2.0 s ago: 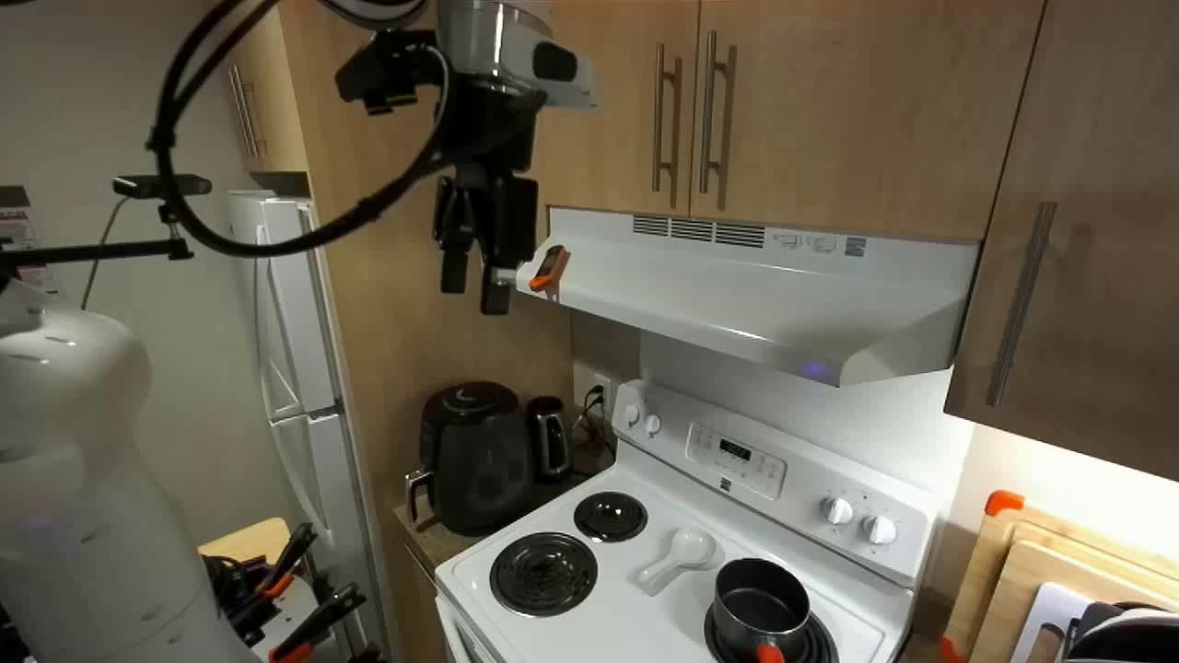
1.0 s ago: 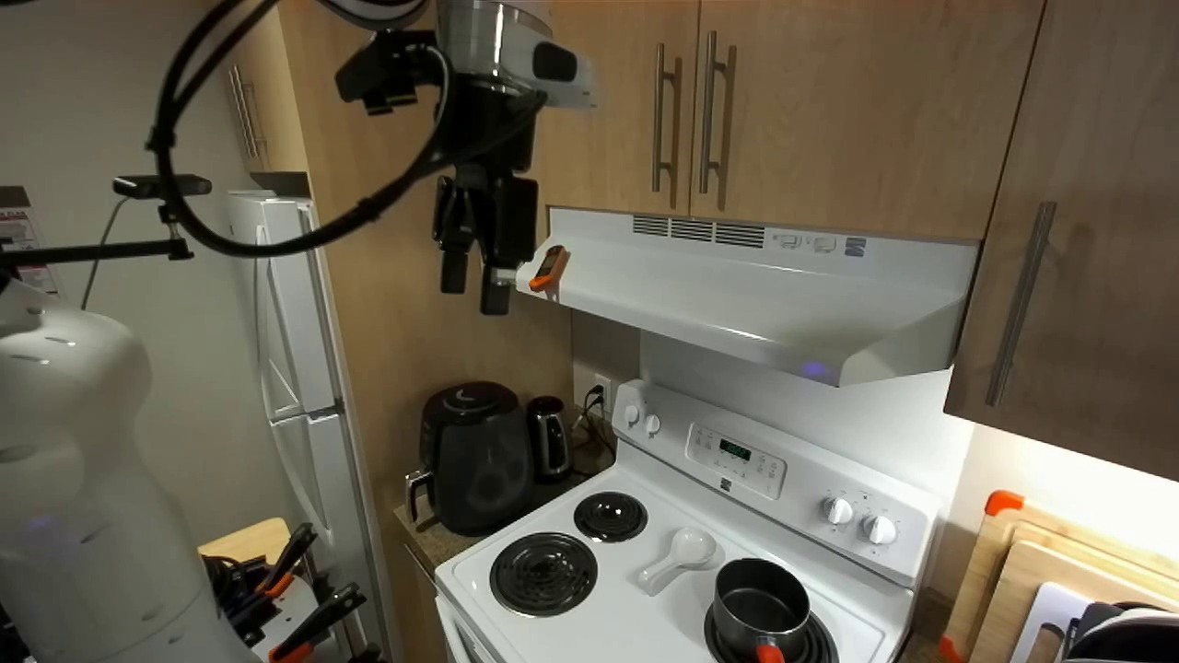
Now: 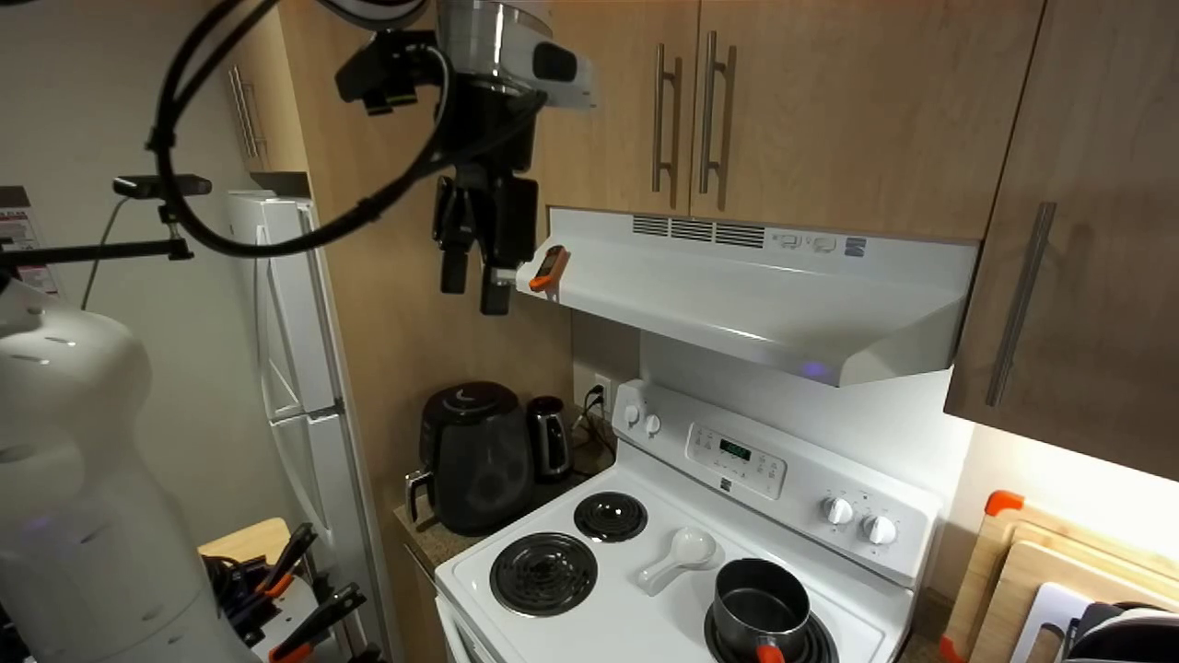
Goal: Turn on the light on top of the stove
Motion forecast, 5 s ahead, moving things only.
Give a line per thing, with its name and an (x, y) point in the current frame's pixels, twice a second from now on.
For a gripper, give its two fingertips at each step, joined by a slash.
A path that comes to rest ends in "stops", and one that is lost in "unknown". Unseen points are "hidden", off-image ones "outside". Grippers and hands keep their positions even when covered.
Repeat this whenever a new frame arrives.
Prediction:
gripper: (492, 314)/(455, 295) (493, 313)/(456, 295) (538, 326)/(497, 308) (612, 332)/(563, 318) (680, 339)/(627, 326) (746, 326)/(688, 315) (781, 317)/(720, 307) (787, 303)/(727, 294) (783, 304)/(723, 295) (796, 285)/(735, 280) (795, 299)/(738, 293)

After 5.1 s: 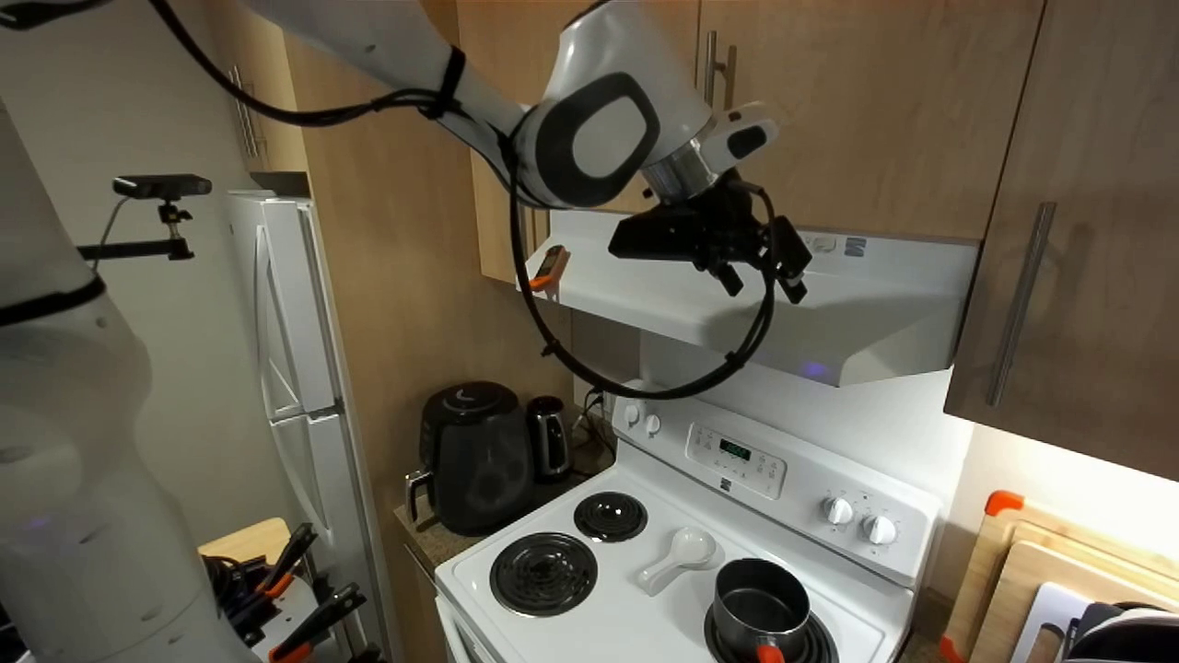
gripper: (797, 298)/(740, 292) (818, 286)/(762, 280) (844, 262)/(787, 255) (853, 259)/(798, 253) (843, 267)/(815, 263) (832, 264)/(831, 264) (827, 260)/(825, 260) (815, 248)/(813, 248) (825, 238)/(823, 238) stops

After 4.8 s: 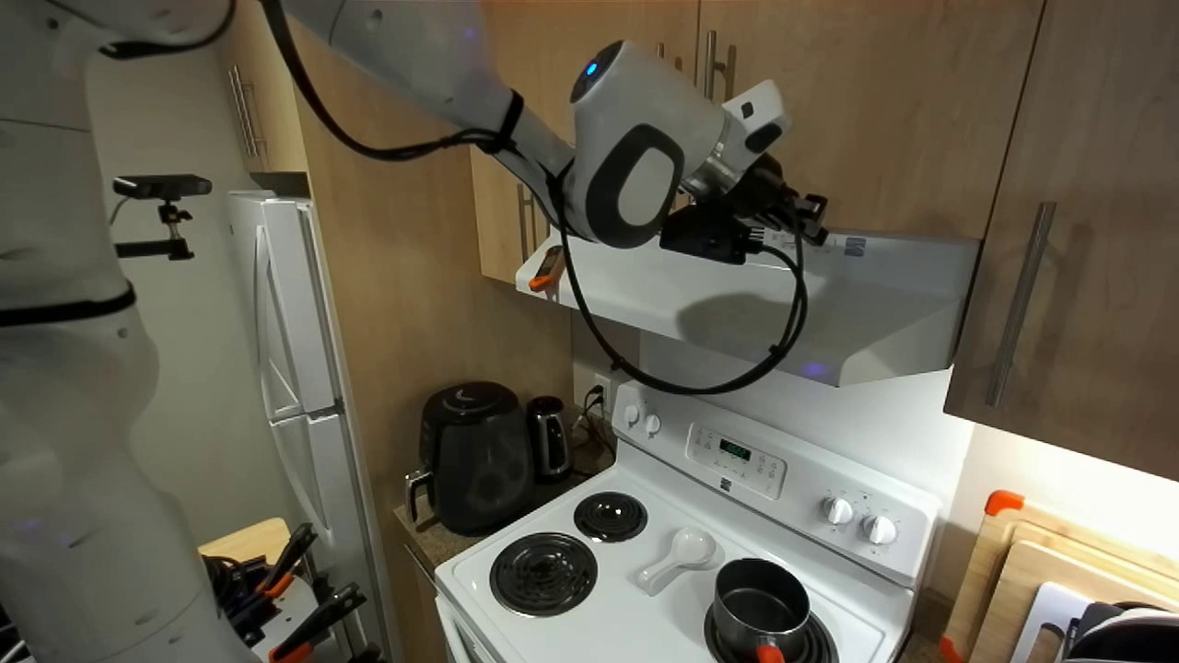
gripper: (821, 239)/(819, 239) (819, 240)/(817, 240) (816, 244)/(814, 244) (823, 242)/(821, 241) (828, 243)/(826, 243) (825, 242)/(823, 241) (820, 239)/(819, 239) (817, 239)/(815, 239) (810, 243)/(799, 240) (828, 262)/(786, 251) (841, 275)/(779, 261)

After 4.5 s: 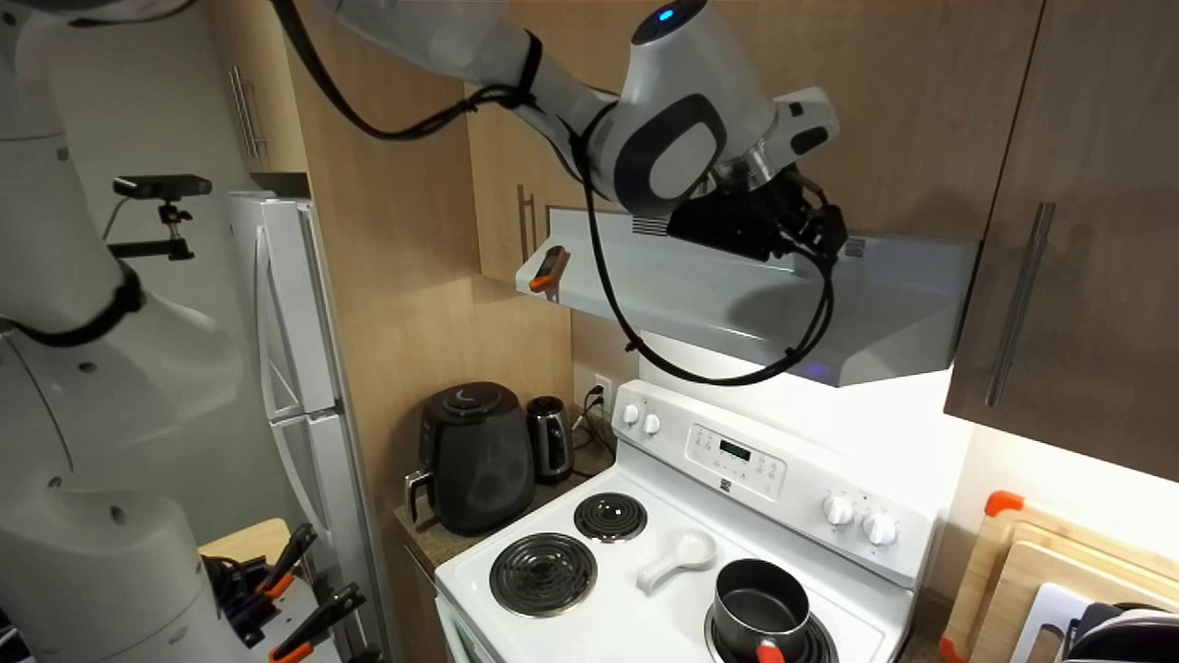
gripper: (829, 262)/(786, 252) (839, 277)/(777, 264) (806, 294)/(744, 278) (815, 301)/(748, 284) (818, 309)/(748, 289) (802, 309)/(730, 291) (756, 289)/(682, 275) (682, 284)/(610, 269) (619, 292)/(548, 272) (574, 300)/(502, 275) (553, 304)/(478, 275)

